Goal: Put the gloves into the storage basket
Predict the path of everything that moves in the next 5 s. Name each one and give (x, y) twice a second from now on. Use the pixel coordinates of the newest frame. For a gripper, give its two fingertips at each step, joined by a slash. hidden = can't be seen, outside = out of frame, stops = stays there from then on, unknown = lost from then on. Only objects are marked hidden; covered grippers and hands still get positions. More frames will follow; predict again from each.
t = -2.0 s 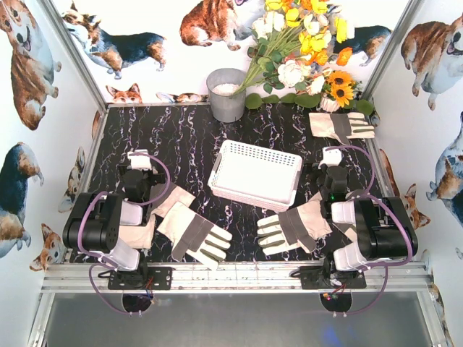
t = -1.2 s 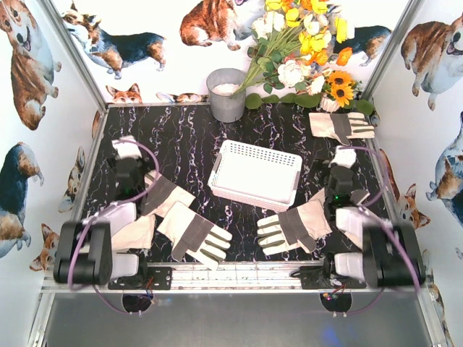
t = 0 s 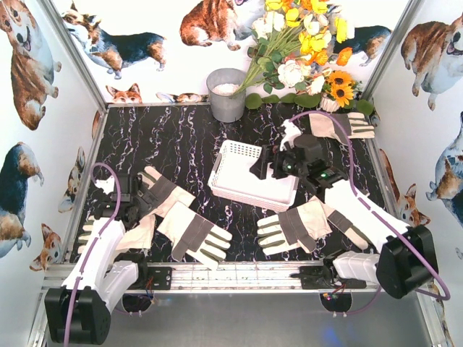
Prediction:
cream and grey work glove: (165, 192) (165, 192) (166, 190) (165, 188) (164, 186) (165, 184) (166, 184) (167, 182) (179, 177) stops
robot's left gripper: (138, 218)/(153, 202) (142, 222)/(151, 212) (146, 214)/(147, 214) (144, 205)/(144, 205) (141, 201)/(144, 198) (143, 199)/(146, 197) (144, 197)/(146, 196) (146, 195)/(147, 194) (159, 186)/(159, 186) (161, 180)/(161, 180) (149, 180)/(161, 171)
robot's right gripper: (251, 168)/(269, 165) (246, 168)/(263, 164) (231, 168)/(248, 162) (181, 170)/(193, 162) (172, 180)/(180, 177) (168, 173)/(177, 170) (171, 170)/(180, 168) (177, 170)/(177, 170) (194, 167)/(194, 167) (199, 167)/(199, 167) (193, 170)/(202, 169)

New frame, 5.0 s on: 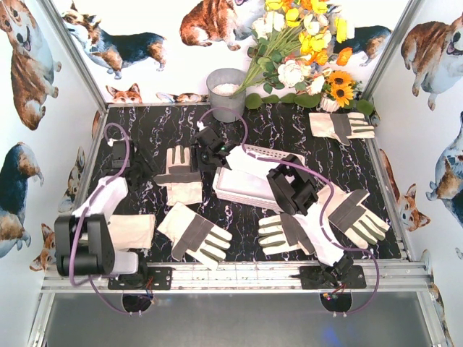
cream and grey work glove: (195, 233) (195, 233) (195, 233) (197, 227) (199, 215) (202, 200) (212, 178) (212, 159) stops
robot's left gripper: (147, 179)/(160, 170) (156, 195)/(169, 186) (175, 237)/(188, 231) (179, 256)/(189, 251) (195, 240)/(195, 240) (213, 202)/(213, 202) (216, 177)/(216, 177) (215, 157)/(215, 157) (222, 154)/(222, 154) stops
robot's right gripper: (191, 170)/(202, 169) (181, 144)/(195, 140) (225, 155)/(240, 153) (255, 163)/(270, 162) (253, 178)/(269, 178) (248, 187)/(263, 192) (250, 181)/(263, 189) (256, 166)/(267, 183) (242, 158)/(249, 174) (250, 157)/(250, 160) (253, 154)/(253, 155)

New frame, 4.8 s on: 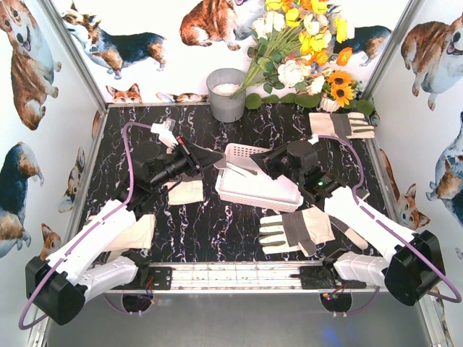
cream and grey work glove: (216, 158) (214, 154) (216, 152) (215, 152) (214, 153) (215, 154) (225, 157) (234, 167) (239, 179) stops
robot's left gripper: (221, 155)/(221, 155) (220, 149)/(220, 149) (221, 146)/(221, 146) (220, 149)/(220, 149) (220, 150)/(220, 150) (220, 150)/(220, 150) (210, 152)/(219, 142) (202, 142)/(221, 148) (235, 166)/(250, 183) (243, 173)/(258, 194) (237, 170)/(245, 179)
robot's right gripper: (252, 156)/(252, 156) (245, 152)/(257, 157) (239, 179)/(255, 166) (233, 172)/(250, 156) (239, 164)/(259, 147) (240, 164)/(247, 157) (251, 158)/(251, 158) (262, 165)/(262, 164) (264, 175)/(264, 175) stops

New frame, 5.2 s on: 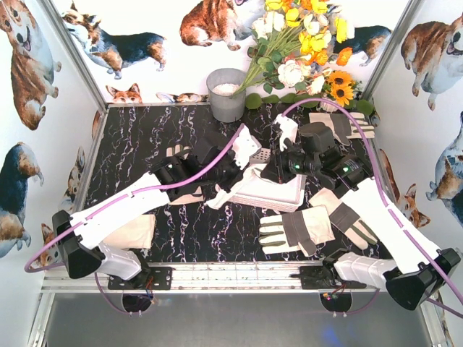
cream and grey work glove: (237, 183) (231, 166) (227, 150) (233, 140) (240, 133) (244, 132) (244, 134) (236, 140) (207, 151) (186, 168) (183, 170)
robot's left gripper: (241, 177)/(242, 177) (240, 171)/(240, 171) (221, 145)/(221, 145) (230, 135)/(230, 135) (234, 131)/(234, 131) (231, 133)/(232, 134) (223, 134)/(223, 135) (215, 140)/(215, 140) (184, 151)/(184, 151) (168, 169)/(168, 169) (167, 173)/(167, 173)
robot's right gripper: (261, 173)/(261, 173) (257, 160)/(278, 153) (268, 145)/(288, 144) (252, 150)/(261, 154) (249, 141)/(254, 143) (250, 138)/(250, 138) (254, 141)/(254, 141) (246, 146)/(246, 146) (214, 154)/(214, 154) (195, 168)/(195, 168) (192, 172)/(192, 172)

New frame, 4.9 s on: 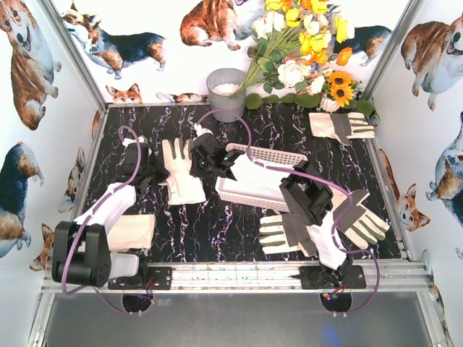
robot's left gripper: (168, 173)/(168, 173) (168, 168)/(168, 168) (170, 171)/(170, 171) (161, 174)/(164, 172) (157, 169)/(161, 167) (164, 169)/(165, 168) (167, 169)/(167, 169) (163, 163)/(163, 163) (161, 166)/(163, 164) (166, 169)/(167, 168) (168, 167)/(168, 167)

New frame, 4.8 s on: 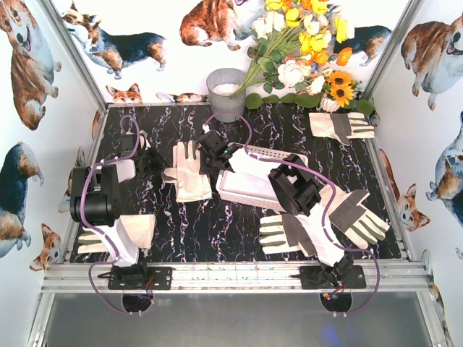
cream and grey work glove: (190, 173) (190, 173) (190, 173) (190, 173) (191, 173) (192, 173) (192, 174) (188, 186) (184, 192) stops
cream and grey work glove: (191, 171) (190, 171) (190, 171) (190, 171) (191, 171) (192, 171) (192, 172) (188, 184) (184, 191) stops
robot's left gripper: (167, 167)/(169, 166) (167, 165)/(167, 165) (162, 164)/(162, 164) (163, 170)/(163, 170) (159, 171)/(163, 169) (172, 163)/(176, 161) (185, 172)/(186, 171) (179, 186)/(180, 185) (172, 190)/(175, 189) (171, 194)/(173, 193) (171, 194)/(173, 193)
robot's right gripper: (201, 173)/(201, 173) (201, 172)/(201, 172) (198, 171)/(199, 171) (199, 172)/(199, 172) (195, 172)/(202, 172) (193, 167)/(205, 164) (202, 161)/(209, 160) (196, 167)/(206, 165) (193, 178)/(202, 176) (191, 183)/(200, 182) (187, 186)/(192, 186)

